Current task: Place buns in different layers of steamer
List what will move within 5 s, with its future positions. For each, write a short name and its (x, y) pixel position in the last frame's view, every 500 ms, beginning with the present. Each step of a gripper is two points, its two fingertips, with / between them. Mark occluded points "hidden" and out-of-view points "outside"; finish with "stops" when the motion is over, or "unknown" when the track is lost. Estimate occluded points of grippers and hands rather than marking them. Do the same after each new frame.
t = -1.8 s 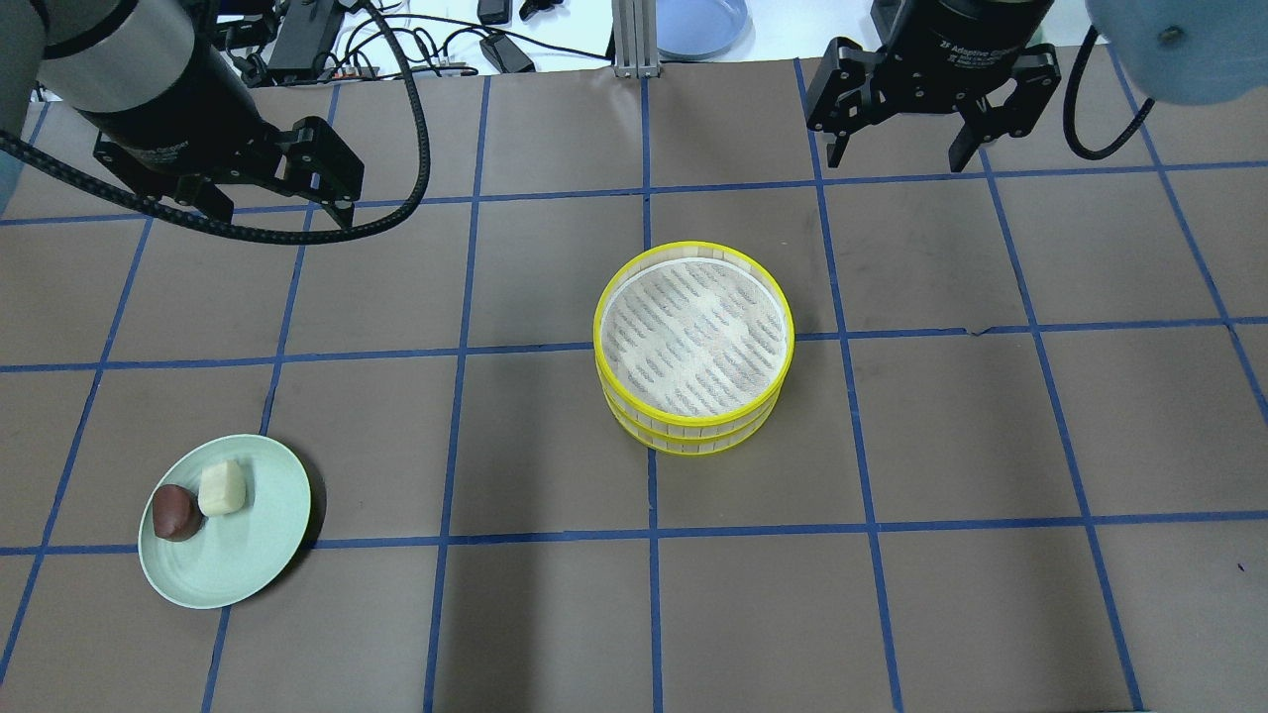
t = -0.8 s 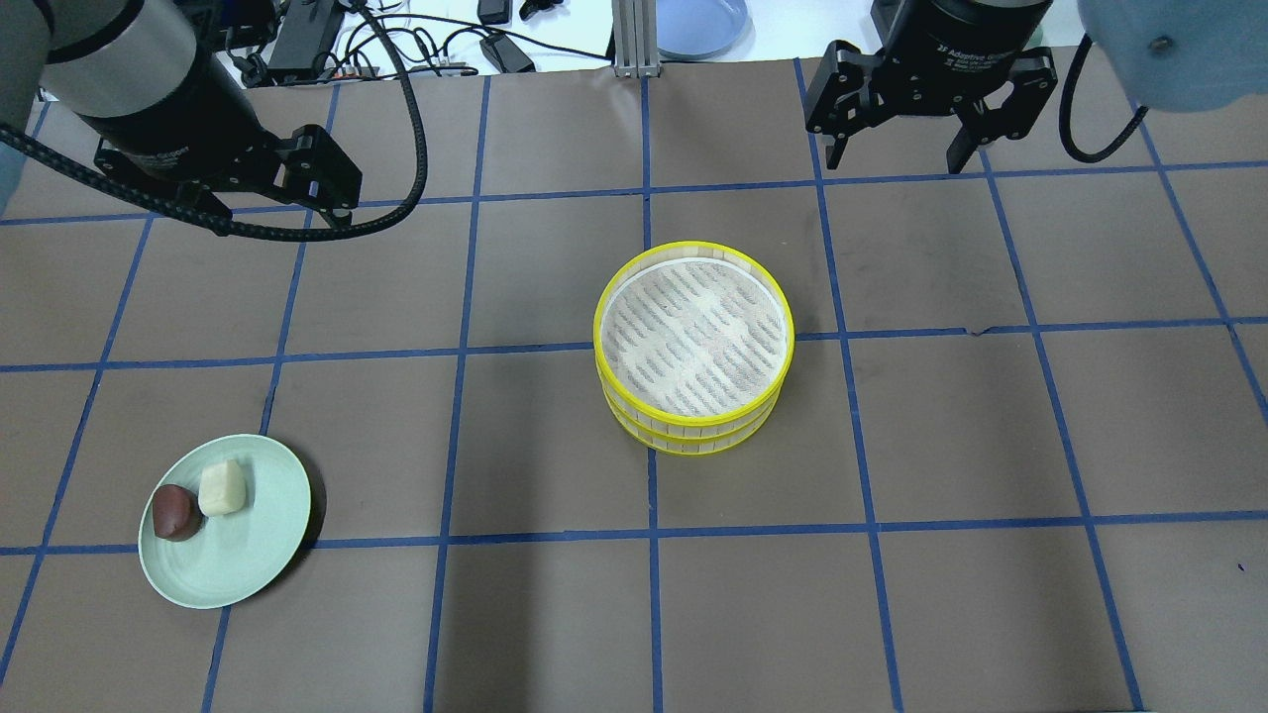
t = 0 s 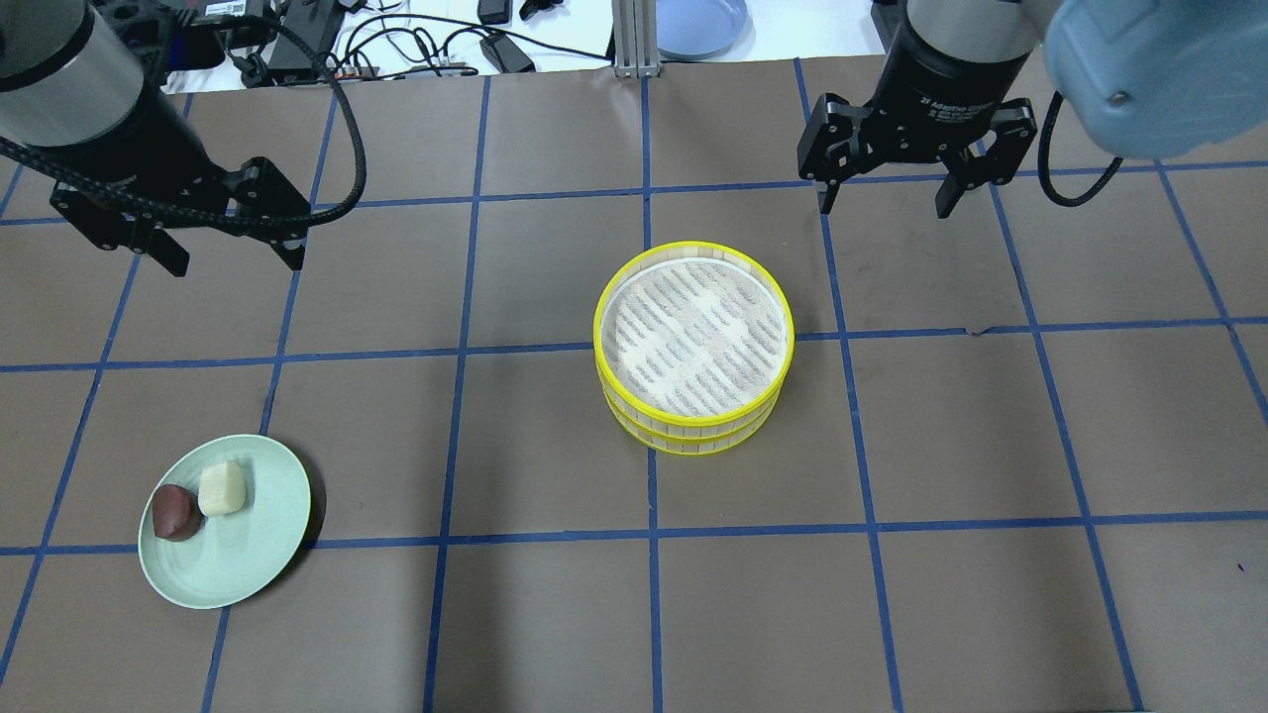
white bun: (222, 487) (222, 487) (222, 487) (222, 487) (223, 487) (223, 487) (228, 472) (238, 430) (248, 388) (328, 342) (425, 294)
yellow-rimmed steamer layer: (693, 339) (693, 339) (693, 339) (693, 339) (693, 339) (693, 339) (691, 336) (685, 328) (679, 320) (765, 288) (872, 250)
robot's left gripper: (192, 268)/(298, 262) (149, 339)/(246, 326) (149, 423)/(236, 404) (152, 456)/(232, 437) (178, 472)/(247, 454) (192, 486)/(255, 469) (208, 499)/(237, 492) (198, 497)/(206, 495) (225, 405)/(231, 403) (334, 303)/(339, 301) (403, 277)/(408, 275)
robot's right gripper: (828, 206)/(934, 210) (813, 275)/(910, 276) (794, 335)/(873, 335) (779, 339)/(841, 340) (767, 343)/(826, 345) (755, 349)/(813, 350) (760, 352)/(803, 352) (776, 353)/(784, 353) (774, 328)/(782, 328) (788, 294)/(796, 294) (931, 242)/(940, 242)

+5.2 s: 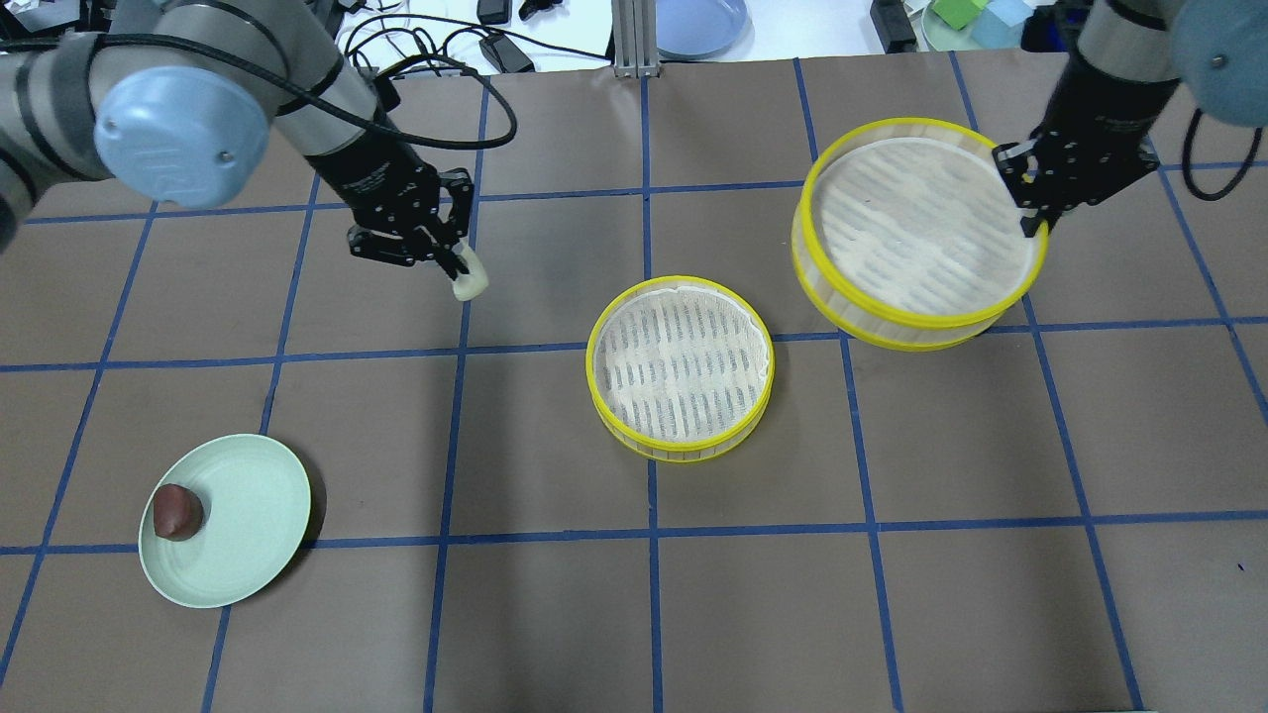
white bun: (468, 273) (610, 296) (656, 324) (669, 349) (692, 357) (709, 356) hidden hidden hidden hidden hidden
yellow-rimmed steamer layer: (919, 234) (977, 246) (980, 254) (971, 261) (934, 270) (841, 296) (709, 340) (676, 353) (678, 351) stops
robot's left gripper: (459, 275)/(464, 272) (605, 298)/(609, 295) (658, 328)/(666, 323) (639, 339)/(688, 307) (615, 333)/(681, 291) (483, 285)/(555, 250) (277, 285)/(364, 272) (145, 348)/(230, 339) (119, 448)/(195, 428) (124, 491)/(195, 472) (144, 503)/(212, 483)
robot's right gripper: (1025, 231)/(1034, 231) (1094, 238)/(1103, 238) (1088, 244)/(1097, 244) (1079, 253)/(1088, 252) (1057, 254)/(1065, 254) (946, 285)/(955, 284) (797, 334)/(805, 333) (771, 347)/(779, 346) (772, 336)/(779, 335) (782, 338)/(789, 337) (783, 347)/(790, 347)

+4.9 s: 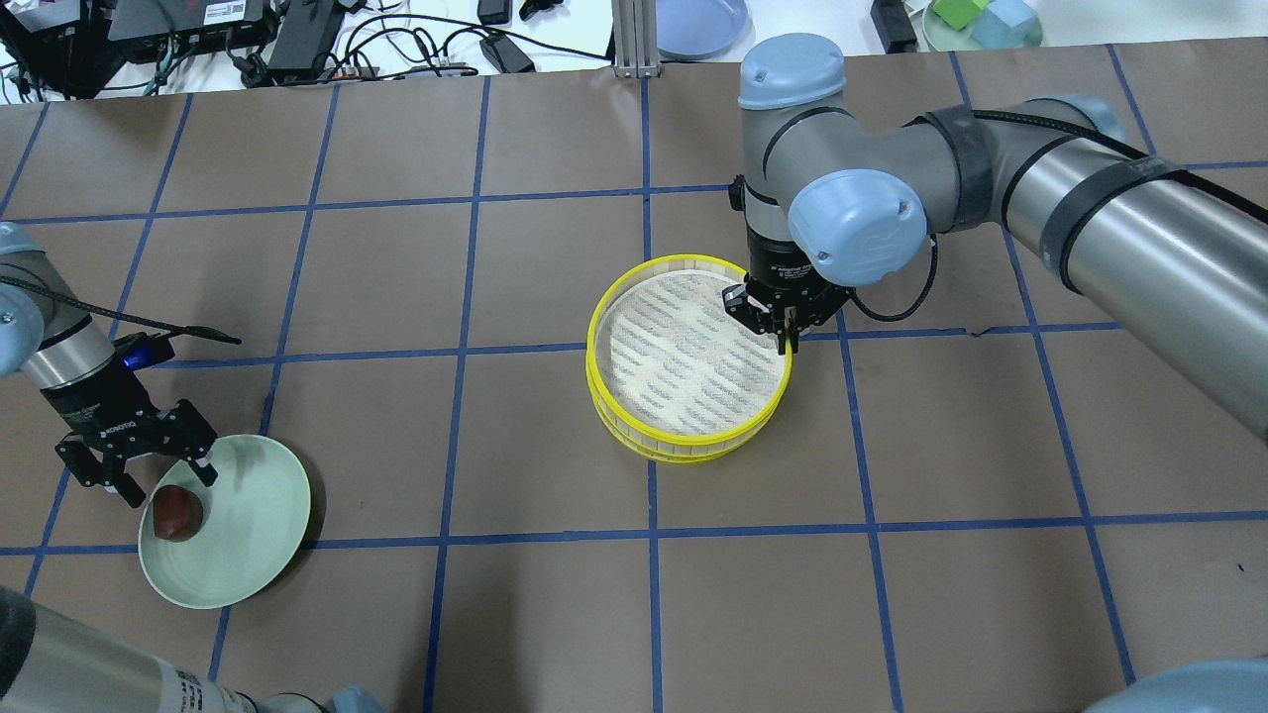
brown bun: (176, 511) (177, 511) (184, 513) (176, 507) (169, 497) (186, 423) (237, 371) (278, 340) (286, 309) (297, 299) (309, 300)
yellow-rimmed steamer layer: (689, 353) (679, 351) (678, 350) (675, 342) (671, 335) (667, 332) (663, 335) (660, 341) (656, 335) stops
yellow-rimmed steamer layer: (680, 368) (676, 370) (675, 370) (672, 362) (668, 354) (665, 352) stops
robot's left gripper: (142, 502)/(210, 482) (147, 505)/(215, 483) (160, 510)/(218, 488) (178, 511)/(195, 505) (163, 495)/(172, 491) (159, 413)/(166, 410) (228, 364)/(236, 360) (271, 334)/(279, 331) (270, 298)/(277, 293) (284, 289)/(292, 285) (297, 291)/(305, 287)
robot's right gripper: (783, 347)/(791, 346) (771, 348)/(779, 347) (769, 350)/(777, 349) (768, 353)/(775, 353) (765, 334)/(773, 333) (758, 327)/(766, 327) (755, 346)/(763, 346) stops

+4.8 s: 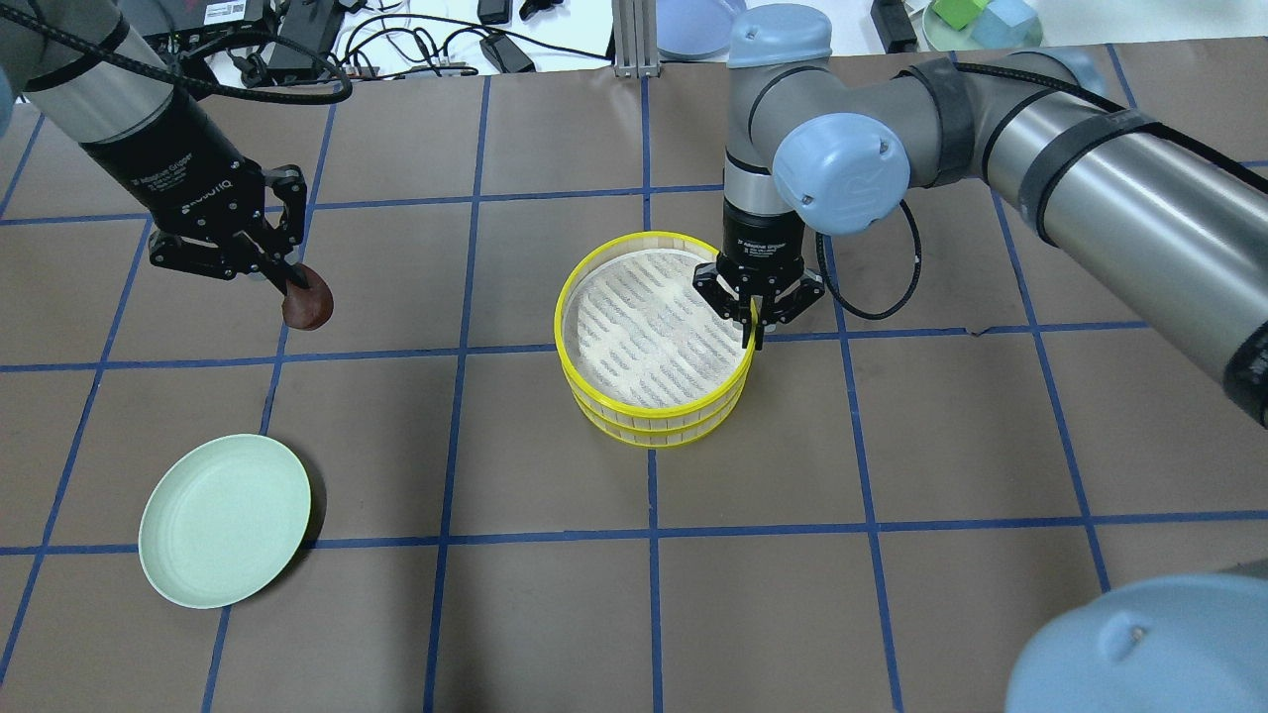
brown bun: (307, 299) (311, 300) (313, 301) (315, 301) (321, 302) (335, 300) (382, 284) (501, 244) (629, 264) (703, 331) (721, 333)
robot's left gripper: (294, 290)/(302, 286) (300, 292)/(308, 288) (302, 293)/(310, 289) (302, 294)/(311, 289) (304, 295)/(312, 291) (317, 293)/(325, 289) (362, 275)/(370, 271) (492, 237)/(499, 233) (623, 258)/(629, 254) (641, 295)/(685, 262) (581, 281)/(653, 234)
robot's right gripper: (749, 343)/(757, 343) (750, 346)/(757, 346) (747, 341)/(754, 342) (746, 342)/(753, 343) (750, 349)/(757, 350) (736, 350)/(776, 353) (736, 266)/(829, 276) (766, 172)/(875, 183) (783, 155)/(894, 167) stops

